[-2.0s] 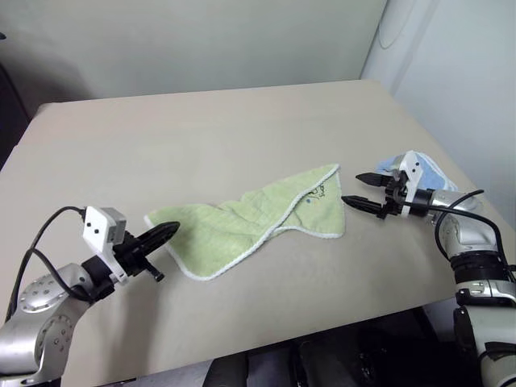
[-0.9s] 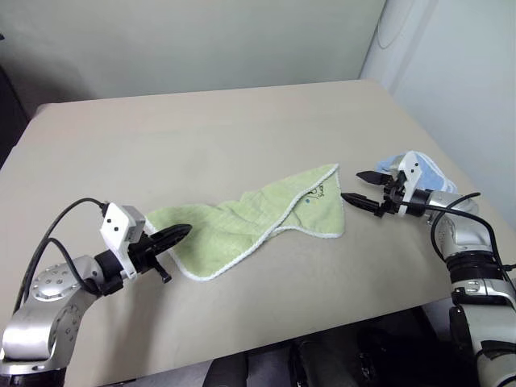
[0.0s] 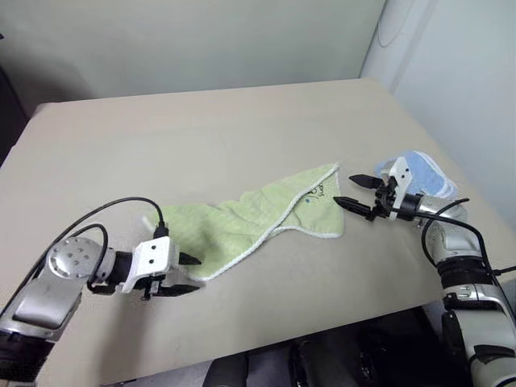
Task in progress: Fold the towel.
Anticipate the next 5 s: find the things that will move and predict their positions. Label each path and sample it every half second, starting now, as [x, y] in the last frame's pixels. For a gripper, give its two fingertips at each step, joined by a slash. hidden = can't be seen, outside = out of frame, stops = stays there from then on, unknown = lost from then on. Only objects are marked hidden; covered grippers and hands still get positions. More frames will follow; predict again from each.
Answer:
green towel with white trim: [253, 220] [253, 220] [251, 220] [251, 220] [251, 220] [251, 220] [251, 220] [247, 222] [233, 230] [234, 229] [263, 206]
left gripper: [202, 263]/[200, 288] [207, 270]/[206, 281] [208, 269]/[209, 274] [211, 268]/[212, 274] [210, 268]/[211, 274] [210, 267]/[212, 273] [209, 269]/[211, 275] [202, 274]/[204, 279] [180, 293]/[182, 299] [185, 287]/[188, 293] [174, 210]/[176, 214]
right gripper: [348, 177]/[333, 198] [349, 177]/[333, 198] [344, 162]/[327, 183] [340, 163]/[325, 182] [338, 162]/[326, 179] [332, 163]/[324, 177] [329, 165]/[326, 170] [328, 168]/[326, 170] [330, 177]/[327, 180] [332, 174]/[331, 176] [356, 155]/[353, 157]

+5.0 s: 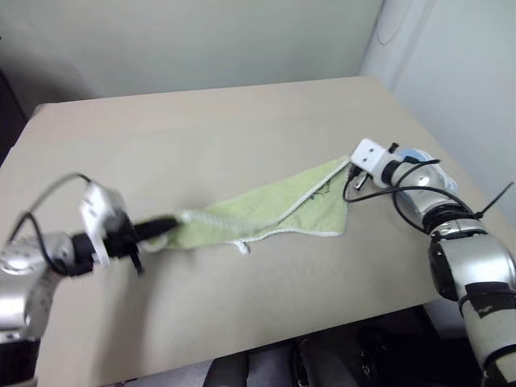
green towel with white trim: [264, 211] [250, 140] [255, 122] [262, 214] [249, 219] [252, 214] [252, 214] [255, 213] [251, 214] [246, 214] [264, 211]
left gripper: [177, 219]/[179, 223] [134, 102]/[134, 106] [128, 128]/[128, 132] [131, 233]/[132, 236] [144, 217]/[147, 220] [147, 210]/[159, 216] [129, 206]/[154, 216] [136, 174]/[165, 185] [193, 176]/[217, 190] [220, 198]/[241, 221] [221, 209]/[242, 233]
right gripper: [353, 160]/[351, 162] [387, 93]/[385, 95] [402, 99]/[400, 102] [389, 199]/[387, 202] [361, 187]/[359, 192] [353, 177]/[346, 186] [367, 164]/[351, 182] [380, 187]/[371, 182] [359, 217]/[349, 200] [347, 211]/[335, 189] [357, 198]/[348, 183]

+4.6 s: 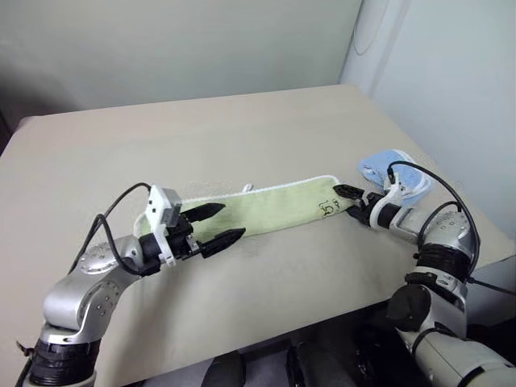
green towel with white trim: [246, 214] [271, 209] [296, 204] [280, 208] [265, 215] [264, 215] [266, 215] [263, 215] [260, 217] [259, 218] [266, 216]
left gripper: [226, 206]/[246, 230] [220, 210]/[240, 234] [214, 214]/[235, 238] [216, 215]/[237, 238] [214, 216]/[236, 236] [200, 218]/[223, 226] [208, 229]/[228, 230] [216, 225]/[220, 220] [207, 232]/[211, 223] [202, 242]/[206, 234] [203, 229]/[206, 225]
right gripper: [346, 210]/[333, 187] [362, 194]/[354, 181] [377, 179]/[375, 175] [333, 190]/[329, 195] [304, 203]/[296, 218] [310, 184]/[303, 200] [302, 200]/[298, 201] [305, 171]/[303, 173] [306, 165]/[303, 168] stops

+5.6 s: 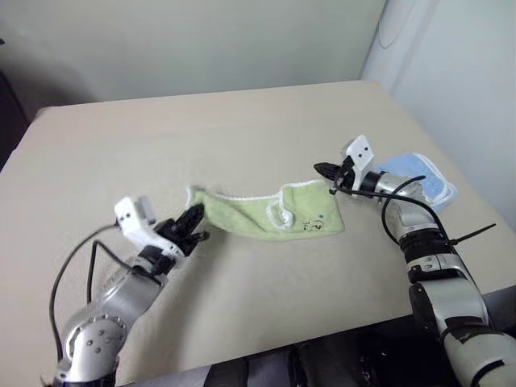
green towel with white trim: [275, 212] [304, 202] [309, 205] [310, 208] [311, 210] [310, 212] [312, 212] [312, 209] [293, 190] [178, 202] [64, 213]
left gripper: [201, 206]/[203, 204] [314, 190]/[316, 192] [317, 177]/[332, 185] [301, 171]/[317, 178] [294, 190]/[297, 192] [282, 206]/[285, 206] [273, 207]/[278, 202] [299, 207]/[304, 202] [272, 185]/[274, 182] [165, 200]/[167, 197] [59, 215]/[60, 211]
right gripper: [316, 164]/[314, 167] [368, 143]/[365, 145] [370, 142]/[367, 145] [343, 160]/[341, 163] [315, 192]/[312, 194] [325, 192]/[317, 199] [347, 164]/[326, 181] [350, 157]/[328, 172] [349, 155]/[326, 170] [343, 155]/[321, 171] [338, 156]/[316, 171]

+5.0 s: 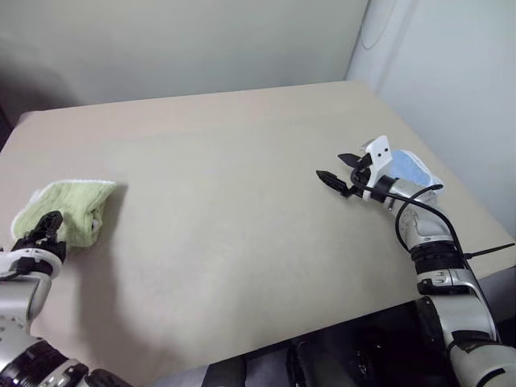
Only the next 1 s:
left gripper: [59, 215]/[60, 211] [65, 213]/[89, 210] [71, 204]/[112, 207]

